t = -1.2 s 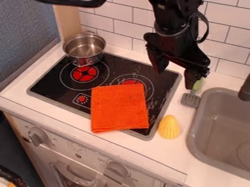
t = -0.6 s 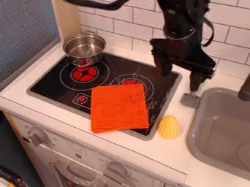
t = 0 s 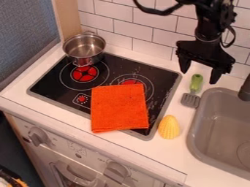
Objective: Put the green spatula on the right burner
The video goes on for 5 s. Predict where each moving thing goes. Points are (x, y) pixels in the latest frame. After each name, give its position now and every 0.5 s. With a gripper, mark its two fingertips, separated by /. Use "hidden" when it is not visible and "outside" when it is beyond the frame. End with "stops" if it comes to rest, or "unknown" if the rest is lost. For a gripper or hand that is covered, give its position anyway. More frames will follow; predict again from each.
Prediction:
green-handled spatula: (193, 91) (193, 92) (194, 93) (194, 93) (187, 84) (166, 72) (136, 59) (129, 59) (136, 69) (138, 73) (138, 73)
black robot gripper: (184, 73)/(212, 84) (189, 79)/(214, 89) (194, 84)/(212, 92) (196, 85)/(210, 92) (190, 76)/(205, 83) (171, 63)/(185, 70) (144, 51)/(155, 58) (138, 55)/(146, 62) (146, 68)/(151, 76) (146, 68)/(155, 80) (147, 54)/(157, 69)

